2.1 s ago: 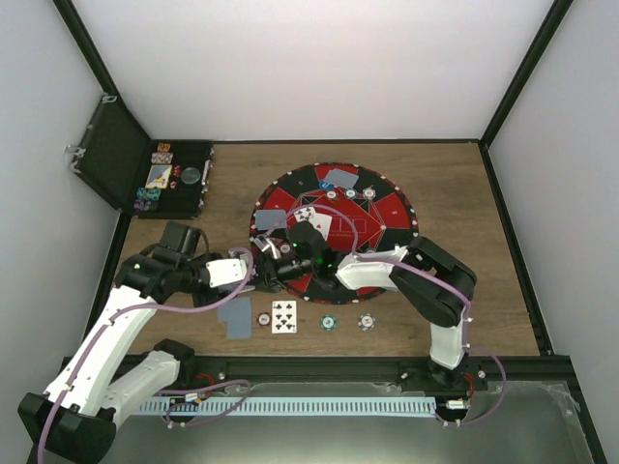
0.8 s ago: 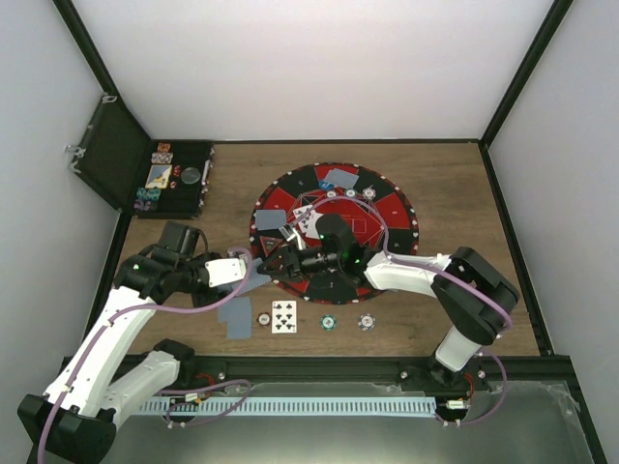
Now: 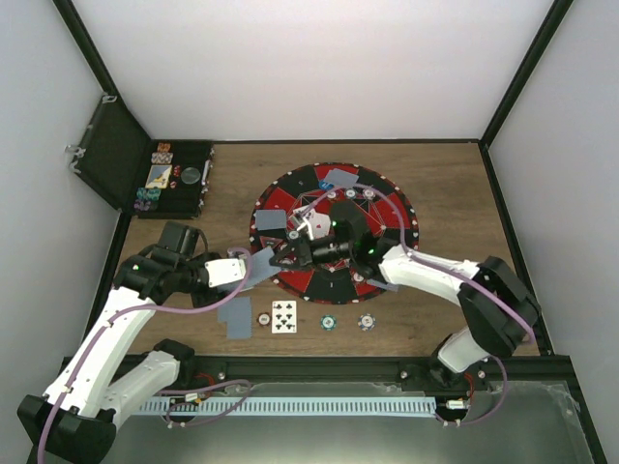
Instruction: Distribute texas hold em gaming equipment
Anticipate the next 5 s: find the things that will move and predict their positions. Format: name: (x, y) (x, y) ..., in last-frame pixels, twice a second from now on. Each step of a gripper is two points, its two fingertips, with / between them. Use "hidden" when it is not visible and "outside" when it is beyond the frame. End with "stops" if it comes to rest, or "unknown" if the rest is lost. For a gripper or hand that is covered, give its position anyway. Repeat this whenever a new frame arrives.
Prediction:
red hearts playing card: (263, 265) (322, 196) (328, 205) (326, 226) hidden (328, 234) hidden (328, 234) stops
blue-backed playing card: (238, 277) (237, 277) (237, 277) (236, 277) (236, 277) (236, 277) (238, 276) (239, 276) (239, 276) (244, 275) (251, 274)
right gripper: (270, 260)/(272, 264) (320, 202)/(323, 207) (326, 209)/(329, 213) (325, 227)/(330, 229) (326, 218)/(335, 214) (294, 217)/(299, 234) (255, 258)/(260, 271) (248, 268)/(253, 282) (241, 270)/(247, 285) (245, 269)/(251, 280) (249, 268)/(252, 275)

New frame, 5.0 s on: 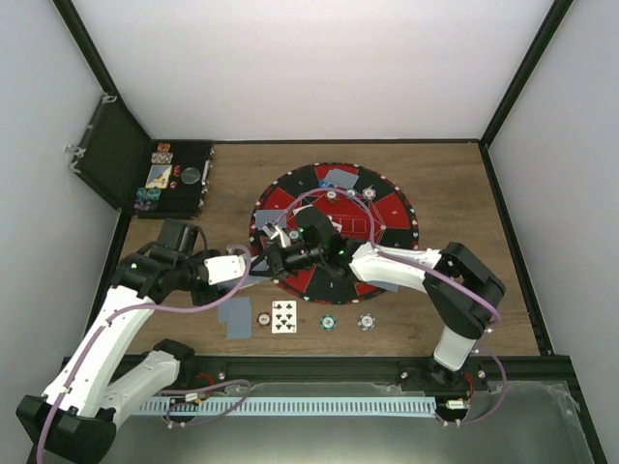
blue-backed playing card: (251, 274) (254, 272) (257, 271) (263, 267) (286, 251) (314, 239) (341, 228) (354, 225) stops
right gripper: (250, 268)/(252, 275) (251, 267)/(253, 272) (252, 267)/(254, 271) (258, 264)/(259, 268) (280, 248)/(282, 252) (311, 236)/(313, 240) (341, 225)/(343, 229) (333, 228)/(336, 235) (298, 239)/(302, 249) (264, 251)/(268, 263) (250, 260)/(255, 275)

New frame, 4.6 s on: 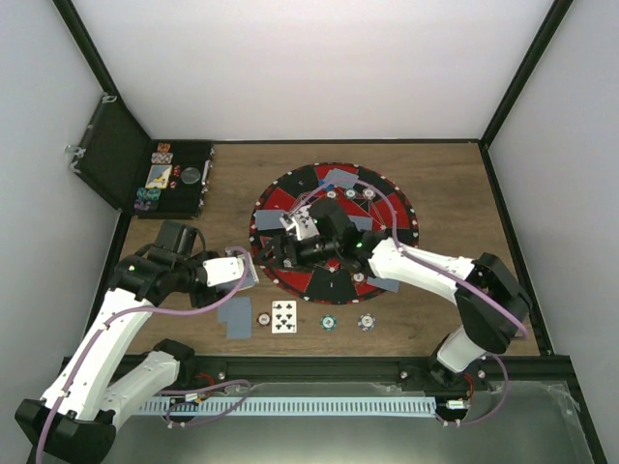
blue-backed playing card: (238, 277) (238, 277) (240, 277) (253, 273) (269, 260) (328, 223) (366, 219) (360, 225) stops
deck of blue-backed cards: (234, 277) (234, 277) (234, 277) (234, 277) (234, 278) (233, 286) (222, 296) (217, 298) stops
left gripper: (238, 271)/(238, 282) (238, 270)/(238, 282) (238, 270)/(238, 281) (238, 270)/(238, 281) (238, 271)/(238, 282) (236, 281)/(236, 292) (223, 290)/(223, 302) (215, 291)/(215, 306) (207, 281)/(216, 290) (193, 262)/(215, 268) (179, 243)/(214, 246)
right gripper: (254, 254)/(259, 267) (248, 262)/(254, 278) (243, 269)/(249, 286) (250, 269)/(253, 275) (265, 258)/(267, 261) (324, 221)/(326, 224) (362, 214)/(368, 221) (361, 212)/(377, 228) (370, 202)/(389, 226) (389, 206)/(416, 224) (408, 211)/(444, 221)

